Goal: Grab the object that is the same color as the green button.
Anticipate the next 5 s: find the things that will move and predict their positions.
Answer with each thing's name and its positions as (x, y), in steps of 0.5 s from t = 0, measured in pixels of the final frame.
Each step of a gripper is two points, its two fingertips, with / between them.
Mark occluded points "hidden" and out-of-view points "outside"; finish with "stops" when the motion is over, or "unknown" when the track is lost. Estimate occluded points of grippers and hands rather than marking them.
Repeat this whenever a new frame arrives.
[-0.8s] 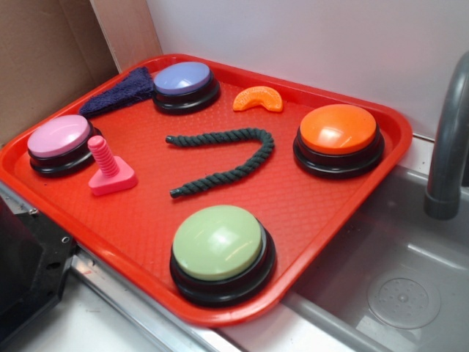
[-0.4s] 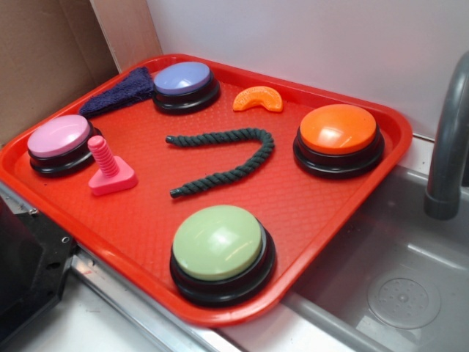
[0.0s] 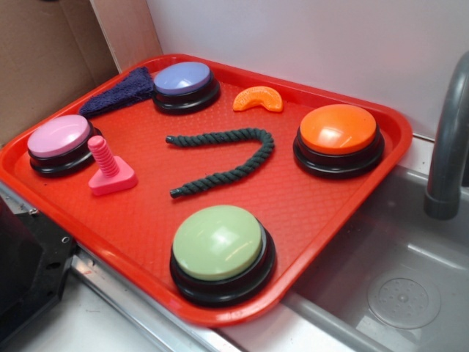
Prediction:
dark green rope: (226, 158) (226, 158) (226, 158) (226, 158) (226, 158) (226, 158) (212, 147) (178, 116) (144, 84) (114, 57) (107, 56)
black robot gripper: outside outside (152, 75)/(151, 47) (178, 131)/(175, 99) (189, 154)/(186, 120) (195, 163)/(191, 133) (178, 137)/(171, 122) (135, 82)/(120, 75) outside outside outside

